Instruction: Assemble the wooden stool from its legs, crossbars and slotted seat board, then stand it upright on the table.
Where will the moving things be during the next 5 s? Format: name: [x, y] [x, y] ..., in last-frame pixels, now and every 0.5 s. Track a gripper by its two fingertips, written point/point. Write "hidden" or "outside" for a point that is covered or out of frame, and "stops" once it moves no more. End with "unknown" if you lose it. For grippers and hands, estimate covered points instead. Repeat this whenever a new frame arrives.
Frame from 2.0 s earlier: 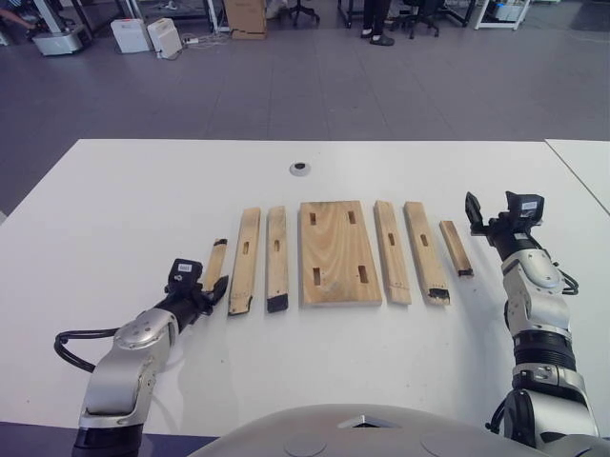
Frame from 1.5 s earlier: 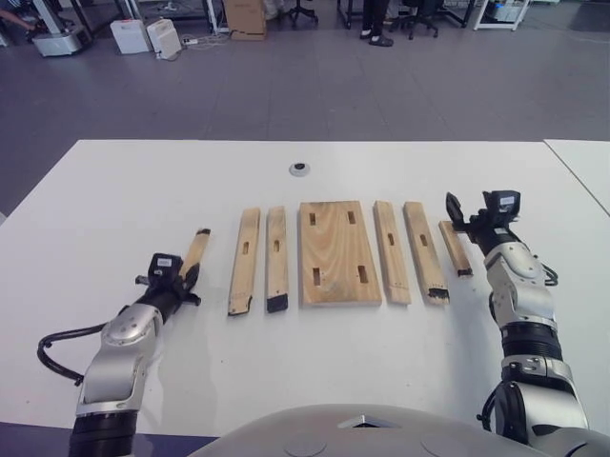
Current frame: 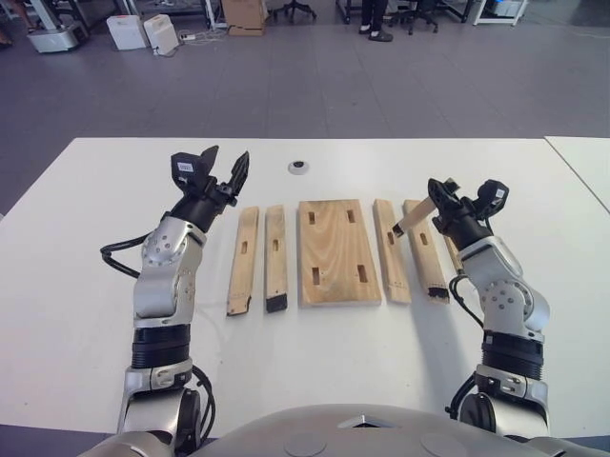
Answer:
slotted wooden seat board: [337, 251] [337, 251] [337, 251] [337, 251] [337, 251] [337, 251] [337, 251] [337, 251] [337, 251] [332, 250] [322, 248]
short wooden crossbar: [425, 208] [418, 217] [415, 217] [416, 216] [415, 216] [412, 212] [390, 169] [365, 137] [302, 182] [270, 210] [284, 216]
slotted wooden leg: [392, 250] [392, 251] [405, 252] [408, 250] [407, 249] [404, 244] [367, 200] [329, 162] [270, 203] [235, 226] [241, 223]
slotted wooden leg: [426, 251] [426, 251] [434, 252] stops
left gripper: [218, 146]/[248, 150] [226, 152]/[255, 158] [229, 158]/[258, 164] [229, 157]/[259, 164] [235, 152]/[266, 160] [245, 155]/[277, 161] [276, 134]/[307, 135] [300, 119]/[328, 115] [238, 171]/[262, 164] [205, 199]/[227, 191] [215, 196]/[238, 188]
right gripper: [430, 179]/[450, 181] [424, 189]/[444, 193] [409, 201]/[426, 200] [400, 228]/[421, 223] [393, 246]/[418, 236] [393, 246]/[416, 237] [363, 213]/[386, 199] [330, 183]/[352, 163] [349, 247]/[367, 224] [359, 286]/[375, 262] [352, 284]/[367, 261]

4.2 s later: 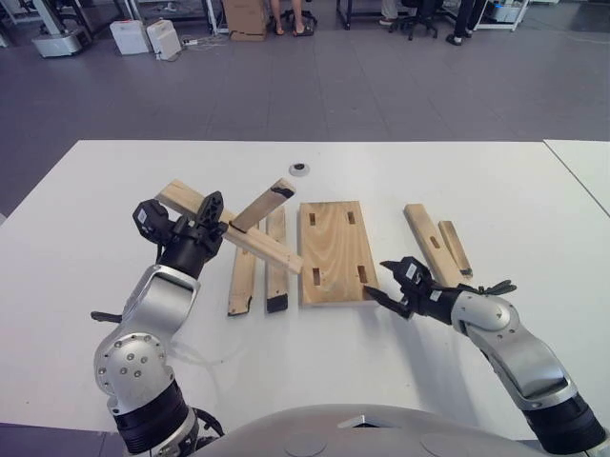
slotted wooden seat board: [337, 251] [328, 249] [318, 247] [305, 246] [314, 248] [325, 252] [334, 254] stops
short wooden crossbar: [262, 207] [276, 212] [290, 218] [274, 220] [311, 234] [331, 240] [348, 245] stops
slotted wooden leg: [244, 260] [243, 260] [242, 260] [232, 261] hidden hidden [232, 260] [232, 260] [232, 260] [229, 258] [227, 258]
slotted wooden leg with black tip: [276, 258] [272, 258] [268, 258] [256, 258] [259, 256] [257, 256] [255, 249] [259, 216] [263, 184] [310, 90] [352, 76]
slotted wooden leg: [232, 228] [237, 225] [243, 222] [229, 220] [259, 220] [278, 232] [294, 241] stops
left gripper: [198, 201]/[220, 192] [209, 198]/[231, 189] [219, 194]/[242, 187] [208, 192]/[231, 186] [249, 194]/[273, 190] [222, 148]/[260, 141] [205, 119]/[251, 110] [222, 156]/[259, 153] [240, 193]/[267, 196] [280, 121]/[308, 134] [304, 102]/[330, 126]
right gripper: [363, 287]/[379, 263] [356, 285]/[372, 262] [349, 284]/[364, 261] [352, 282]/[366, 259] [354, 275]/[368, 252] [383, 233]/[403, 213] [406, 195]/[431, 177] [403, 170]/[428, 155] [399, 146]/[426, 134] [366, 28]/[394, 26] [375, 0]/[407, 0]

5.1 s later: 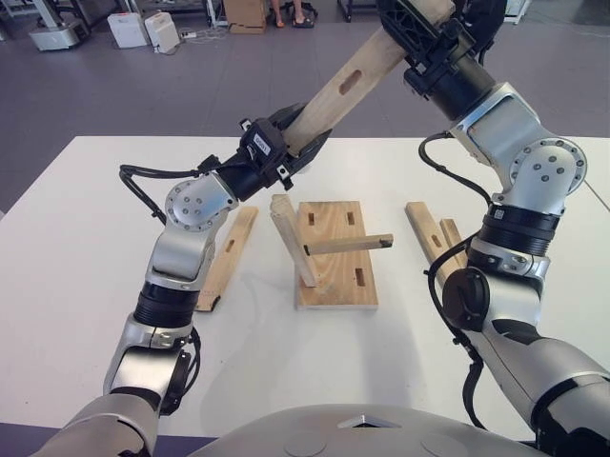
slotted wooden seat board: [334, 254] [334, 254] [353, 251] [367, 248] [371, 248] [371, 248] [371, 248] [368, 248] [368, 248] [361, 247] [362, 245]
short wooden crossbar: [348, 245] [348, 245] [380, 237] [401, 232] [403, 232] [403, 232] [404, 235] [399, 240] [399, 240] [389, 242] [392, 240]
slotted wooden leg with black tip: [360, 78] [437, 235] [448, 223] [455, 217] [456, 218] [455, 219] [455, 220] [451, 224] [451, 222] [445, 225] [445, 224]
slotted wooden leg: [294, 241] [294, 241] [329, 238] [353, 235] [357, 234] [357, 234] [357, 234] [356, 236] [356, 236] [343, 235] [346, 235]
left gripper: [308, 103]/[333, 129] [214, 110]/[261, 141] [231, 108]/[277, 140] [271, 104]/[319, 138] [321, 108]/[369, 142] [326, 121]/[372, 154] [328, 123]/[373, 156] [335, 120]/[382, 158] [335, 120]/[384, 157] [343, 125]/[386, 167] [337, 115]/[379, 156]
right gripper: [379, 0]/[412, 0] [461, 193]/[488, 200] [458, 180]/[485, 186] [449, 183]/[475, 185] [438, 198]/[465, 195] [437, 192]/[469, 187] [422, 201]/[455, 192] [412, 208]/[441, 198] [411, 207]/[438, 200] [428, 159]/[453, 148] [418, 144]/[439, 132]

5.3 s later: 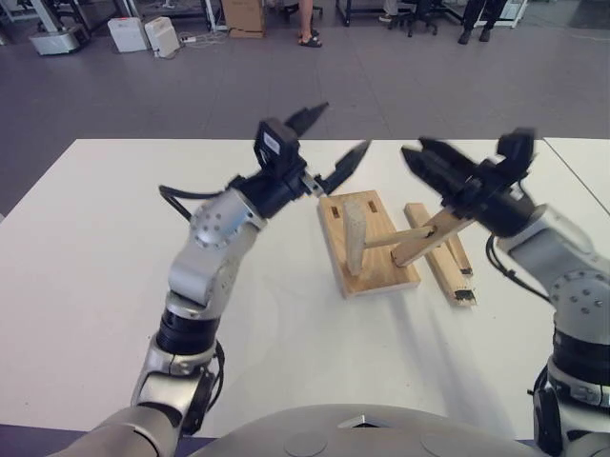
slotted wooden seat board: [365, 243] [355, 250] [340, 260] [326, 270] [327, 271] [333, 276] [334, 276] [335, 275] [340, 275] stops
short wooden crossbar: [399, 237] [372, 246] [339, 257] [306, 268] [302, 261] [280, 227] [301, 213] [332, 192] [341, 191] stops
short wooden crossbar: [456, 248] [456, 248] [456, 248] [456, 248] [456, 248] [456, 248] hidden [456, 248] [456, 248] [456, 248] [430, 194]
slotted wooden leg with black tip: [448, 223] [392, 227] [325, 232] [257, 238] [259, 231] [283, 191] [321, 187] [375, 182] [385, 183] stops
slotted wooden leg: [355, 235] [357, 250] [358, 266] [359, 283] [342, 281] [257, 259] [271, 229] [291, 186] [299, 184] stops
left gripper: [328, 103]/[371, 141] [292, 112]/[329, 154] [255, 154]/[286, 194] [219, 196]/[242, 234] [262, 265]/[271, 303] [237, 197]/[256, 229] [259, 241]/[274, 276] [280, 211]/[299, 239] [285, 207]/[306, 235] [274, 208]/[297, 234] [272, 160]/[300, 180]
right gripper: [401, 148]/[419, 138] [392, 154]/[409, 142] [364, 193]/[381, 177] [336, 232]/[353, 212] [378, 226]/[392, 205] [404, 241]/[411, 214] [357, 228]/[367, 205] [398, 238]/[413, 223] [453, 232]/[478, 230] [450, 240]/[472, 239] [421, 193]/[444, 187]

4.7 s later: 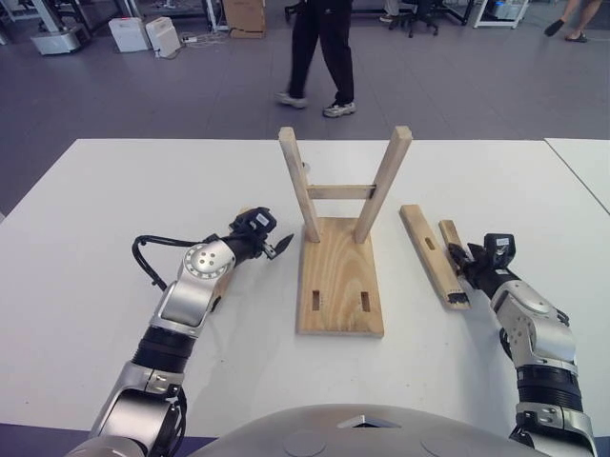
short wooden crossbar: [456, 248] [413, 159] [371, 70] [319, 54] [253, 145] [202, 218] [207, 221] [213, 223] [208, 222] [203, 220] [251, 93]
slotted wooden leg: [227, 258] [227, 258] [227, 258] [227, 258] [227, 258] [226, 258] [223, 257] [219, 257] [215, 254] [211, 252] [269, 124]
left gripper: [270, 208]/[294, 234] [274, 128]/[303, 144] [279, 48]/[313, 54] [263, 35]/[297, 34] [216, 124]/[241, 119] [181, 195]/[198, 187] [191, 198]/[207, 192] [201, 201]/[216, 196] [197, 223]/[216, 222] [193, 245]/[216, 248] [241, 137]/[274, 148]
right gripper: [449, 244]/[469, 243] [403, 160]/[428, 149] [357, 76]/[386, 56] [352, 53]/[383, 31] [407, 122]/[437, 110] [449, 179]/[479, 174] [443, 189]/[471, 183] [436, 198]/[463, 191] [434, 199]/[462, 192] [433, 200]/[460, 193] [437, 80]/[473, 77]

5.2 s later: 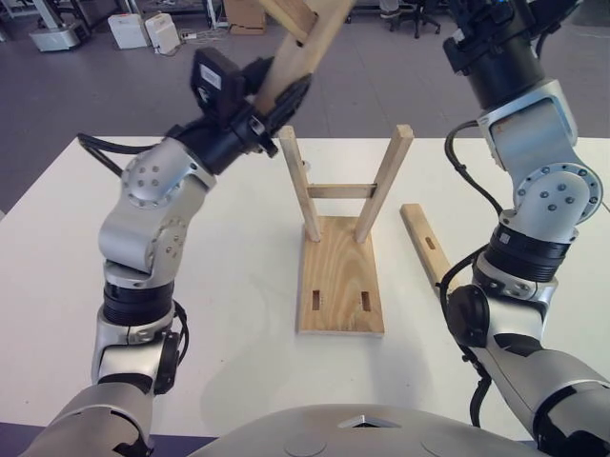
slotted wooden seat board: [340, 275] [340, 275] [340, 275] [343, 272] [355, 259] [358, 256] stops
short wooden crossbar: [341, 191] [341, 191] [341, 191] [342, 189] [346, 179] stops
short wooden crossbar: [284, 9] [335, 38] [365, 170] [415, 242] [415, 226] [396, 235] [381, 242] stops
slotted wooden leg: [308, 40] [376, 65] [399, 180] [443, 261] [455, 235] [444, 231] [436, 228] stops
slotted wooden leg with black tip: [385, 183] [385, 183] [385, 183] [385, 180] [384, 168] [384, 165] stops
slotted wooden leg: [299, 184] [299, 184] [299, 184] [301, 182] [308, 176] stops
slotted wooden leg: [434, 255] [434, 255] [434, 255] [434, 255] [434, 255] [434, 255] [434, 255] [435, 253] [434, 196] [406, 3] [383, 6]
left gripper: [274, 58]/[312, 75] [324, 91]/[354, 116] [326, 163]/[356, 197] [291, 231]/[319, 271] [279, 202]/[312, 237] [281, 201]/[314, 234] [281, 198]/[315, 230] [278, 189]/[313, 219] [281, 178]/[317, 208] outside [286, 0]/[329, 0]
right gripper: [440, 0]/[481, 0] [410, 0]/[438, 0] [426, 112]/[456, 118] [473, 211]/[498, 217] [479, 183]/[504, 189] [454, 175]/[477, 176] [433, 183]/[456, 179] [431, 244]/[459, 237] [429, 216]/[459, 208] [389, 25]/[436, 0] [373, 41]/[417, 0]

